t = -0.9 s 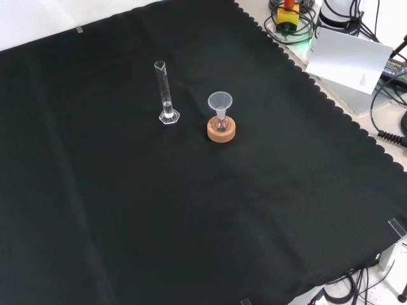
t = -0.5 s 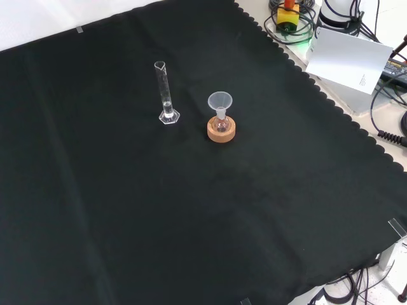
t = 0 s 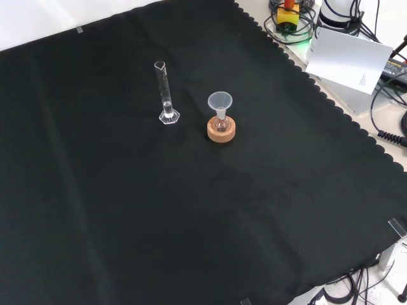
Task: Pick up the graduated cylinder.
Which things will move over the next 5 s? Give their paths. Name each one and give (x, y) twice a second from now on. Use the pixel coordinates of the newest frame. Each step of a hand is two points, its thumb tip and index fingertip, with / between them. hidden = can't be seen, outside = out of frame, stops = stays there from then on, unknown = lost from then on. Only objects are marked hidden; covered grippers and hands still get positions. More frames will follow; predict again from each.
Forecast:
white five-fingered robot hand: outside outside outside outside (187, 50)/(144, 41) (186, 50)/(143, 40) (177, 35)/(135, 20) (171, 30)/(129, 17) (181, 63)/(144, 59) (182, 78)/(146, 77) (179, 87)/(144, 87)

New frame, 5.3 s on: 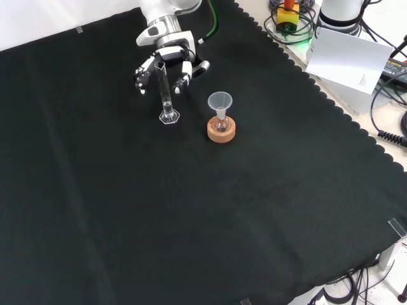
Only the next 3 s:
glass graduated cylinder: (165, 93) (165, 93) (165, 93) (165, 93) (164, 90) (163, 82) (162, 76)
white five-fingered robot hand: (177, 91)/(143, 93) (176, 95)/(148, 98) (177, 98)/(151, 103) (175, 98)/(155, 104) (172, 98)/(157, 103) (171, 94)/(156, 96) (170, 88)/(155, 89)

